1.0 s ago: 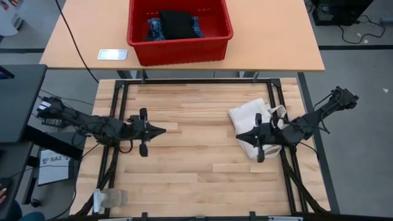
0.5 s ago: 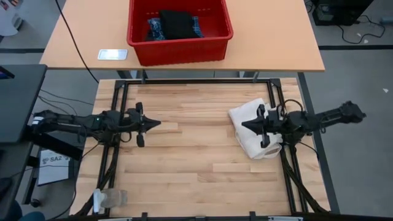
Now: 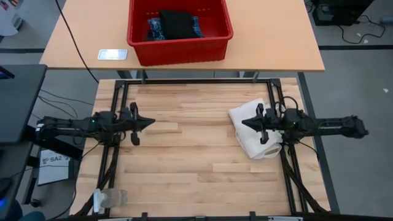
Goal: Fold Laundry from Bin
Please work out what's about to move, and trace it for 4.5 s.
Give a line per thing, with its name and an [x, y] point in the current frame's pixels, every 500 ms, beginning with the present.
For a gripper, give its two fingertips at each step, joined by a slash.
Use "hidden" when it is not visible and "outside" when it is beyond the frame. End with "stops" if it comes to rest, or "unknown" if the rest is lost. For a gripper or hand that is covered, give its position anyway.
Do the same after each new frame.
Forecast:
robot's left gripper: [156, 121]/[156, 122] [156, 126]/[156, 126] [155, 128]/[155, 128] [155, 128]/[155, 128] [154, 132]/[154, 132] [154, 136]/[154, 136] stops
robot's right gripper: [241, 121]/[241, 121] [245, 123]/[245, 123] [244, 127]/[244, 126] [244, 128]/[244, 128] stops

